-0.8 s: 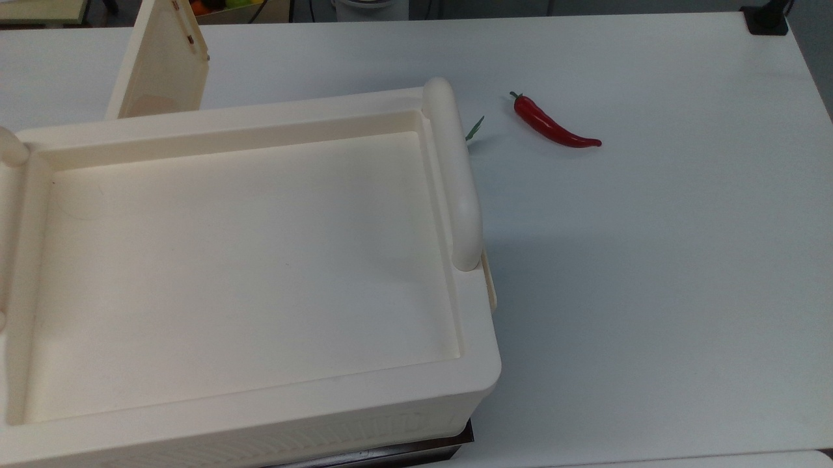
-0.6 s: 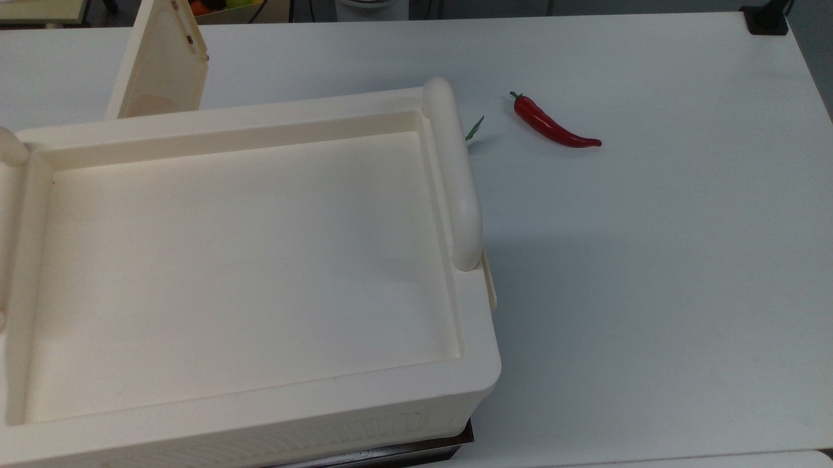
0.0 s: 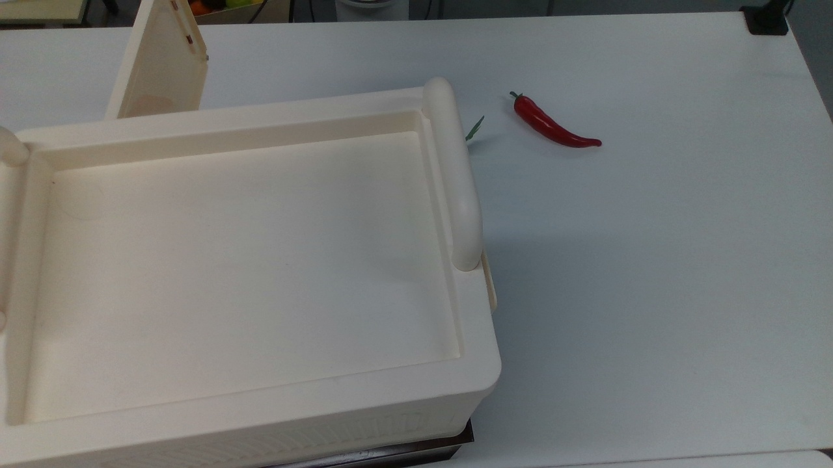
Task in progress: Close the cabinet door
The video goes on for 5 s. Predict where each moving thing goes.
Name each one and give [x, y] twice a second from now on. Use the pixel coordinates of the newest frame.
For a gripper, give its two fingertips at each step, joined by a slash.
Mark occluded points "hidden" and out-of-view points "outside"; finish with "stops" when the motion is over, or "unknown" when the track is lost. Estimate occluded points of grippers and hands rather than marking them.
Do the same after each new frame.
cream cabinet door: [159, 78] [159, 78] [159, 78] [159, 78] [159, 78] [167, 80] [186, 86] [227, 110] [252, 142] hidden hidden
gripper: outside outside outside outside [70, 27]/[70, 27] [121, 50]/[122, 49] [172, 60]/[173, 60] [254, 75]/[255, 75] [301, 115]/[302, 114] [336, 159]/[337, 159] [346, 182]/[347, 182]

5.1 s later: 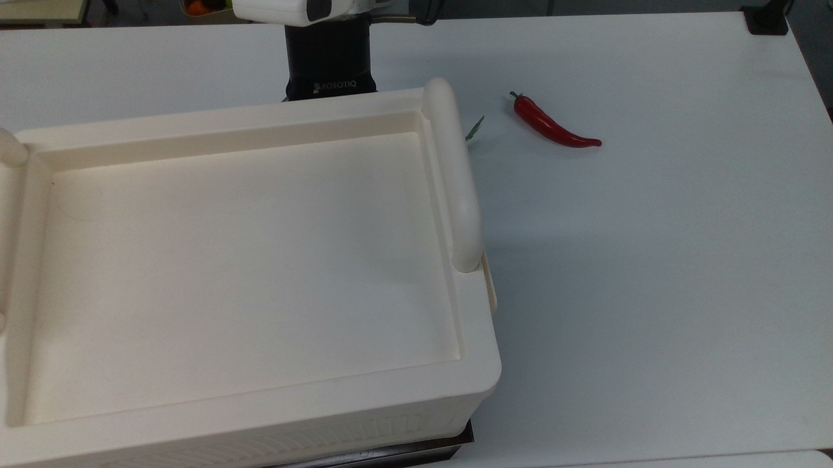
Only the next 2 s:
gripper: [346, 183]/[347, 182] [346, 152]/[348, 151] [340, 54]/[345, 53] [280, 5]/[325, 7] outside/[327, 0]

